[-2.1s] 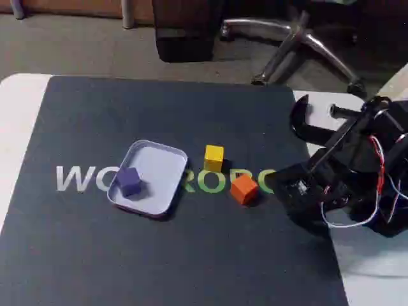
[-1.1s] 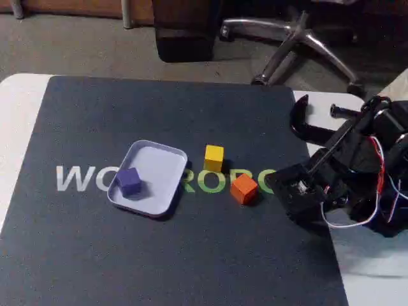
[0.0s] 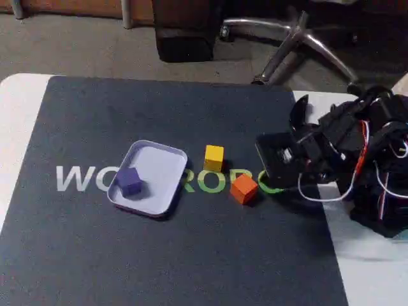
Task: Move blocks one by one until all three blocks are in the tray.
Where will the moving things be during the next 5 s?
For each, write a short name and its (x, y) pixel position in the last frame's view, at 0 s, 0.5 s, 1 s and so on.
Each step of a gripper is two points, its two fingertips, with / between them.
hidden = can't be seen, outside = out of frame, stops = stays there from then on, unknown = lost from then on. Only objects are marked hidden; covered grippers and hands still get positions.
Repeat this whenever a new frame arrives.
gripper: (264, 185)/(264, 185) (260, 170)/(260, 170) (292, 164)/(292, 164) (288, 172)/(288, 172) (277, 176)/(277, 176) (302, 163)/(302, 163) (237, 135)/(237, 135) (239, 134)/(239, 134) (233, 144)/(233, 144) (213, 150)/(219, 170) (206, 138)/(208, 160)

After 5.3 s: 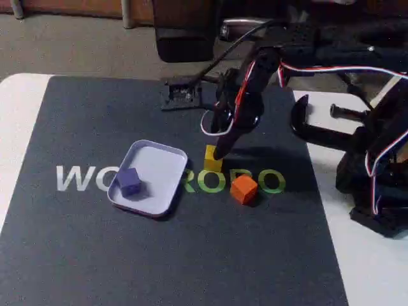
yellow block: (214, 159) (214, 156) (213, 153) (207, 153) (185, 158) (164, 174) (153, 180) stops
gripper: (211, 136)/(214, 159) (206, 145)/(212, 169) (207, 145)/(211, 163) (201, 148)/(203, 160) (179, 151)/(177, 164) (167, 159)/(164, 172) (170, 157)/(167, 188) (200, 135)/(218, 166) (227, 144)/(249, 176) (248, 139)/(272, 167) (251, 153)/(276, 182)

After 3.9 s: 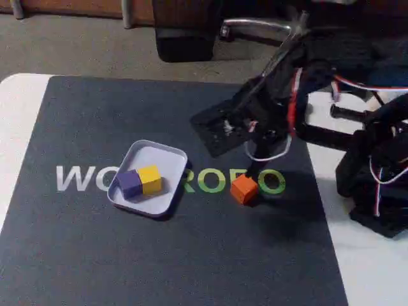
orange block: (244, 189) (244, 189) (244, 189) (244, 189) (244, 189) (244, 189) (244, 189) (240, 186) (222, 182) (176, 183) (140, 180)
gripper: (222, 146)/(244, 177) (245, 138)/(268, 167) (251, 151)/(275, 180) (249, 157)/(273, 186) (245, 163)/(271, 191) (235, 165)/(262, 192) (233, 172)/(259, 197) (227, 177)/(241, 190) (217, 176)/(226, 188) (180, 178)/(178, 192) (144, 175)/(135, 187)

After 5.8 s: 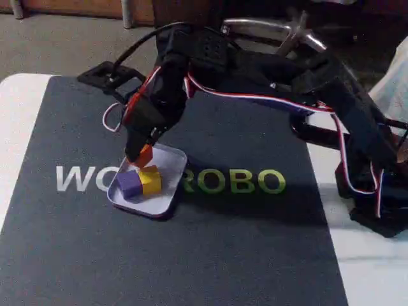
orange block: (140, 154) (138, 152) (139, 160) (140, 165) stops
gripper: (143, 149)/(132, 159) (143, 146)/(131, 156) (143, 147)/(118, 167) (143, 147)/(131, 169) (175, 122)/(177, 147) (201, 124)/(210, 141) (230, 132)/(242, 148) (236, 170)/(238, 173) (247, 187)/(247, 187) (281, 199)/(281, 199) (286, 208)/(287, 209)

